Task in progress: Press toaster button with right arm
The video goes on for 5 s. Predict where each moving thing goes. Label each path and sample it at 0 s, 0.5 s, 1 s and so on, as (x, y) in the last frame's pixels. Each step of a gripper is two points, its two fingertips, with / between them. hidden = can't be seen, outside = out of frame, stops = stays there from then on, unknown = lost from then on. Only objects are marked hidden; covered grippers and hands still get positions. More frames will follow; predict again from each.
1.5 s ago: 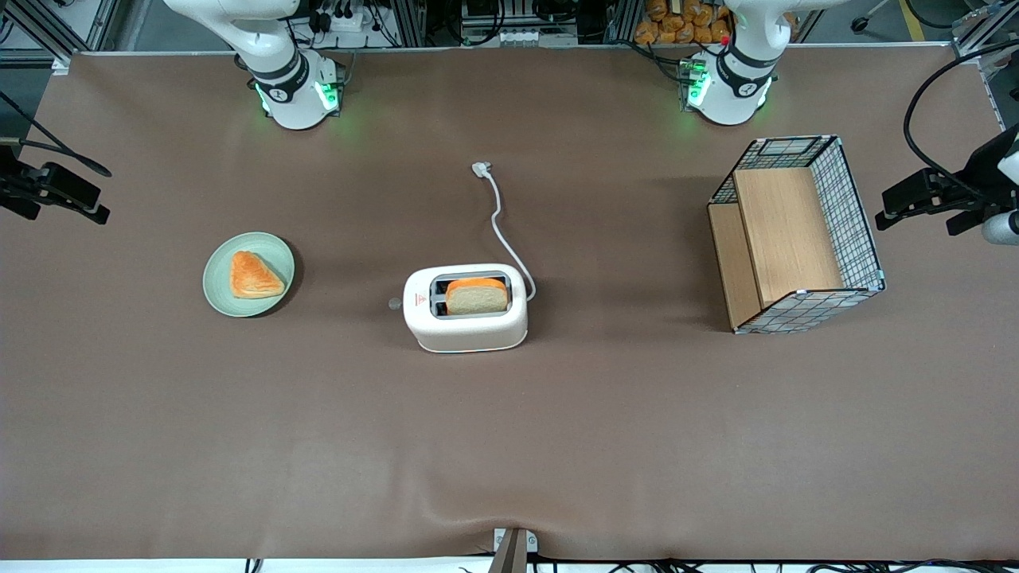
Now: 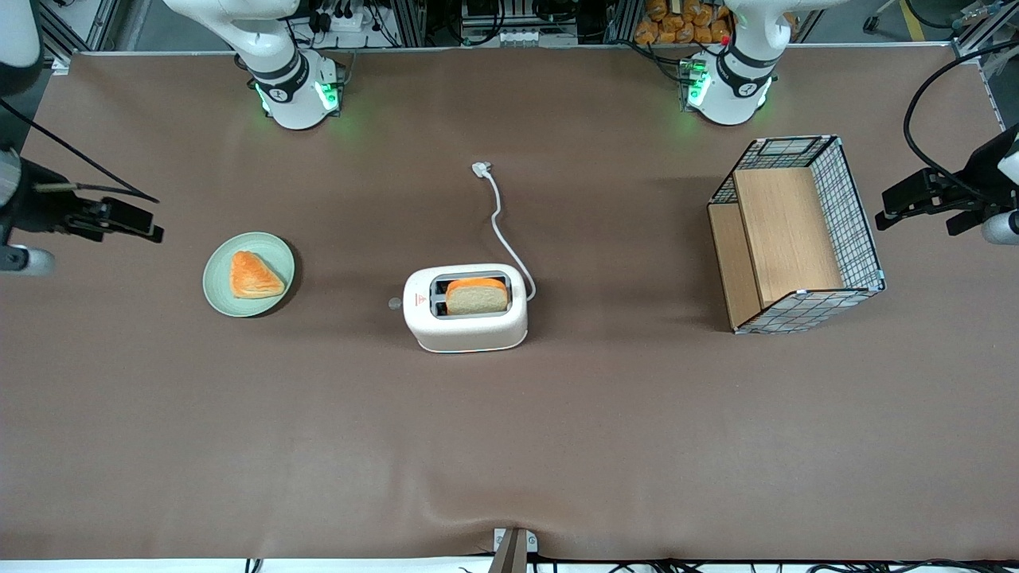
gripper: (106, 236)/(160, 237) (178, 263)/(226, 261) (284, 277)/(299, 275) (348, 292)/(349, 292) (380, 298)/(380, 298) (387, 302)/(387, 302) (388, 302)/(389, 302) (392, 303)/(392, 303) (396, 306)/(396, 306) stops

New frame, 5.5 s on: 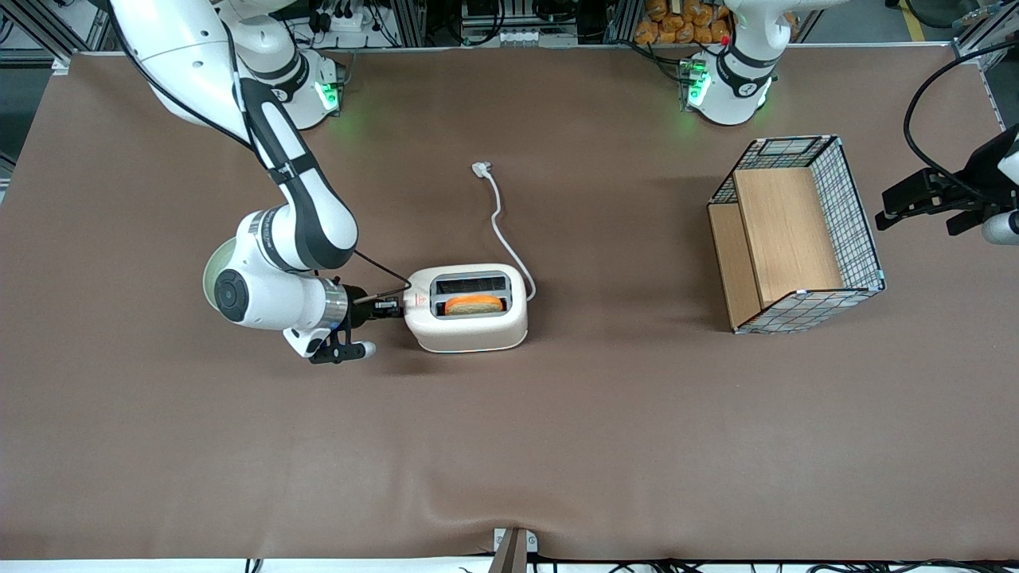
gripper: (400, 312)/(400, 312) (400, 313)/(400, 313) (400, 313)/(400, 313) (399, 313)/(399, 312) (381, 316)/(381, 316) (330, 330)/(356, 324) (239, 336)/(282, 327) (152, 314)/(205, 308) (55, 220)/(118, 223) (46, 203)/(110, 209) (40, 204)/(103, 210)

